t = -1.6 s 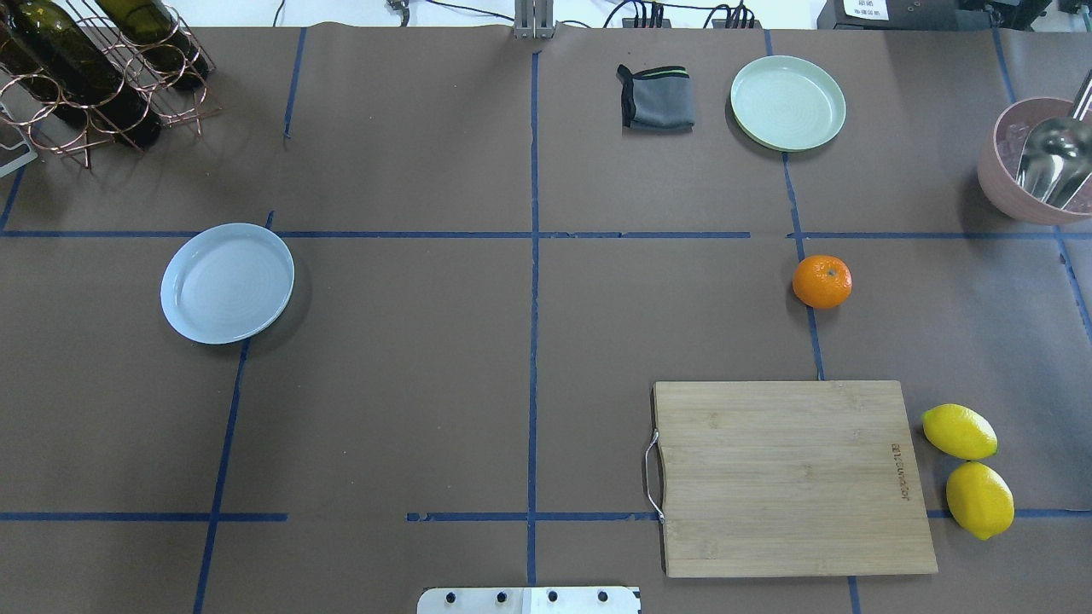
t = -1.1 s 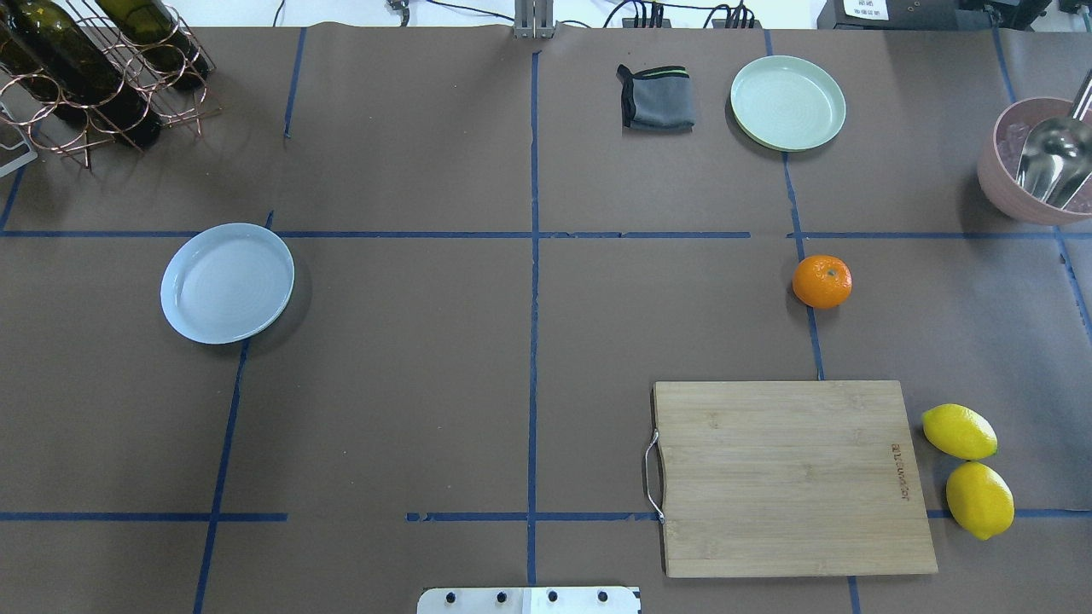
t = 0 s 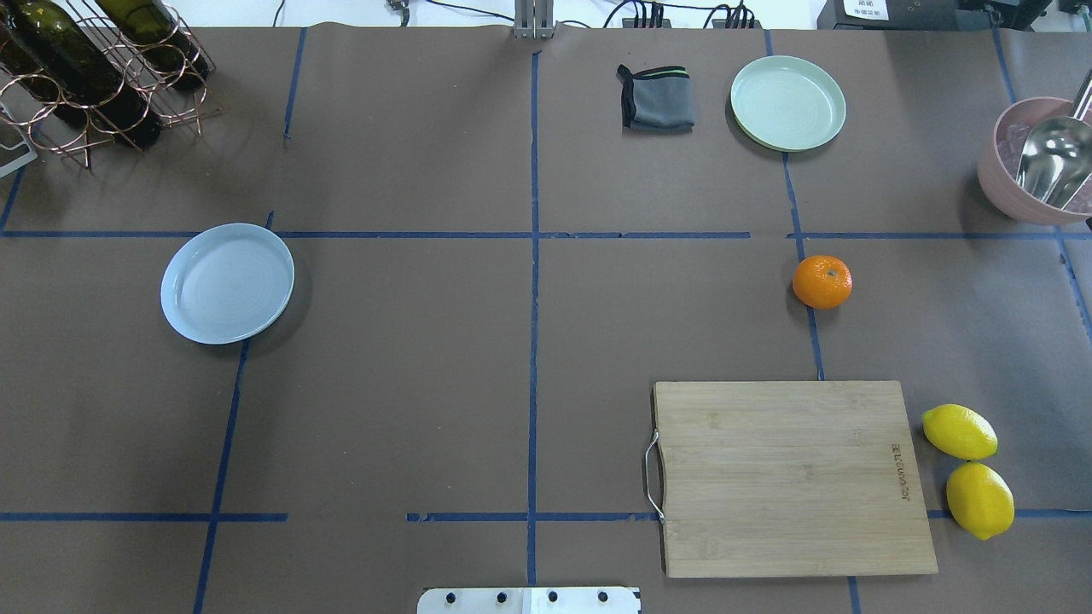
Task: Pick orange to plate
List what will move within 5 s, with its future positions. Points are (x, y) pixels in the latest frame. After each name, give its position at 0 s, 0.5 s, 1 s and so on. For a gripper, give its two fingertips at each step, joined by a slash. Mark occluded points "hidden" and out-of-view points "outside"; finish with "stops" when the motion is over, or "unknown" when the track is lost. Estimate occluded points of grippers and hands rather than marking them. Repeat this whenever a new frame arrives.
light blue plate: (227, 283) (227, 283) (227, 283) (233, 283) (245, 281) (372, 284) (510, 287) (545, 314) stops
robot's left gripper: outside outside/(39, 284) (103, 276)/(156, 277) (144, 287)/(194, 288) (179, 288)/(195, 288) (251, 260)/(253, 260) (437, 301)/(438, 300) (482, 330)/(483, 329) (468, 334)/(485, 328) (459, 335)/(494, 322) (457, 336)/(492, 323)
robot's right gripper: outside outside (1086, 234)/outside (1080, 237)/outside (1077, 238)/outside (1074, 239)/outside (1072, 239)/outside (1066, 241)/outside (1055, 240)/outside (956, 238)/(1009, 228) (844, 251)/(902, 251)

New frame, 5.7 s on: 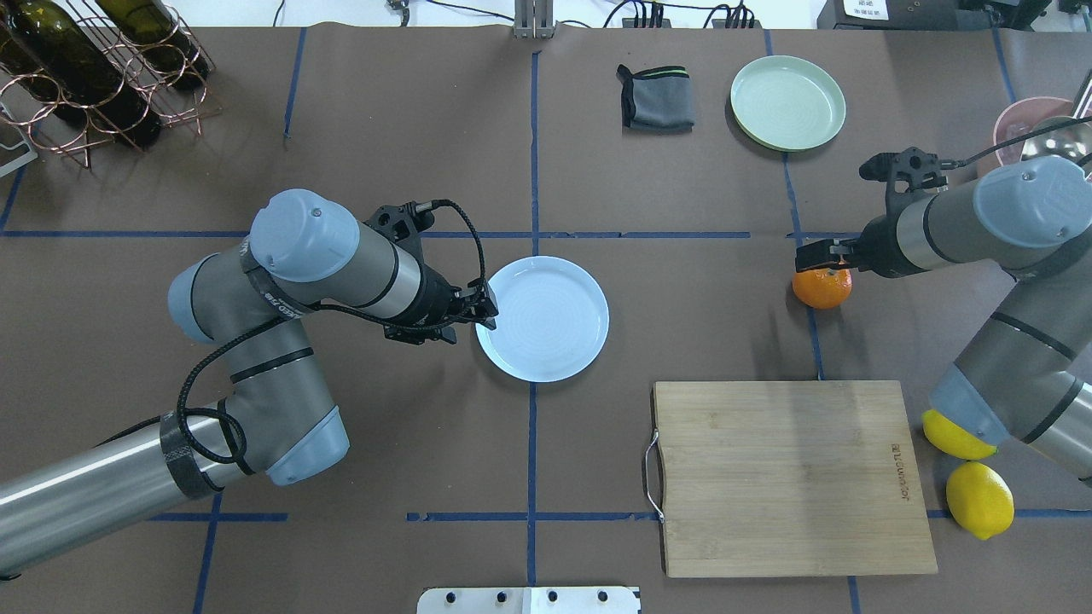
orange: (822, 281) (822, 281) (822, 281) (822, 281) (770, 265) (663, 280) (565, 309) (555, 316) stops
robot's left gripper: (455, 337)/(492, 324) (452, 338)/(489, 325) (452, 338)/(489, 325) (452, 337)/(489, 324) (453, 336)/(490, 323) (436, 333)/(477, 318) (429, 326)/(471, 310) stops
robot's right gripper: (804, 266)/(863, 265) (801, 277)/(859, 275) (799, 281)/(857, 278) (796, 283)/(852, 279) (773, 270)/(822, 268) (604, 280)/(657, 287) (543, 309)/(595, 317) (535, 310)/(587, 317) (532, 308)/(583, 315) (530, 309)/(581, 316) (522, 307)/(580, 316)

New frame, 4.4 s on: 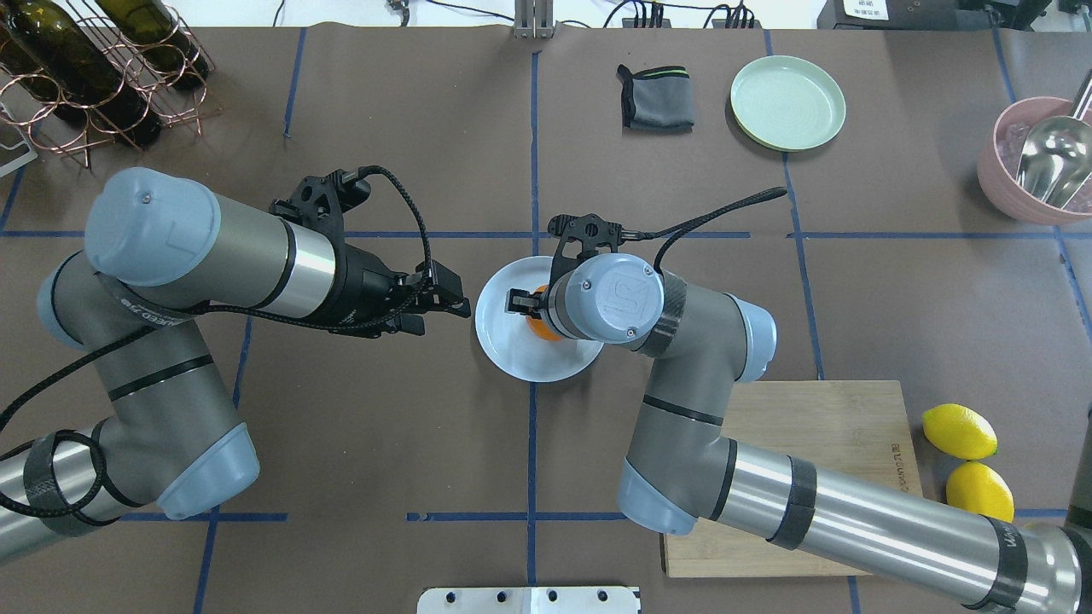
robot's left gripper: (425, 326)/(467, 310) (425, 326)/(467, 310) (425, 327)/(467, 310) (417, 322)/(459, 306) (317, 302)/(358, 293) (84, 254)/(124, 262) outside outside outside outside outside
robot's right gripper: (530, 309)/(582, 316) (525, 308)/(579, 315) (517, 306)/(578, 315) (550, 299)/(614, 311) (722, 252)/(788, 264) (994, 219)/(1064, 207) outside outside outside outside outside

